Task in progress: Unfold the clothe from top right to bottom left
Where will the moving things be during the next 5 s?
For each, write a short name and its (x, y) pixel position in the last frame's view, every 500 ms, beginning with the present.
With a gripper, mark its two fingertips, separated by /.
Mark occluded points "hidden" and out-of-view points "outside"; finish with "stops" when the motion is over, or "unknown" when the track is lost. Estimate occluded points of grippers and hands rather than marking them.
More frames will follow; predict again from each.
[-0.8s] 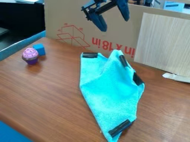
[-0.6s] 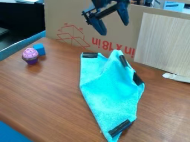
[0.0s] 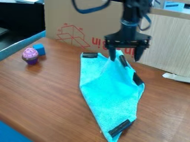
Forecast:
turquoise cloth with black taped corners: (112, 91) (112, 91) (112, 91) (112, 91) (112, 91) (112, 92) (111, 92) (111, 92) (110, 86) (105, 86) (95, 87)
black robot gripper: (113, 60)/(136, 61) (117, 59)/(136, 66) (115, 58)/(135, 64) (112, 57)/(134, 61) (110, 56)/(132, 59) (112, 61)/(127, 63) (113, 66)/(121, 68) (112, 66)/(114, 67) (99, 44)/(101, 44) (69, 54)/(72, 55) (36, 72)/(39, 73)

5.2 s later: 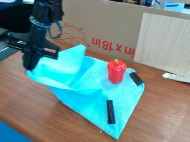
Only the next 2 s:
turquoise cloth with black taped corners: (90, 86) (81, 92) (70, 98) stops
red bell pepper: (117, 71) (116, 71) (113, 72) stops
black robot gripper: (27, 70)/(30, 71) (13, 78)/(16, 79) (2, 82)/(5, 83) (0, 72)/(14, 80) (0, 68)/(24, 75)

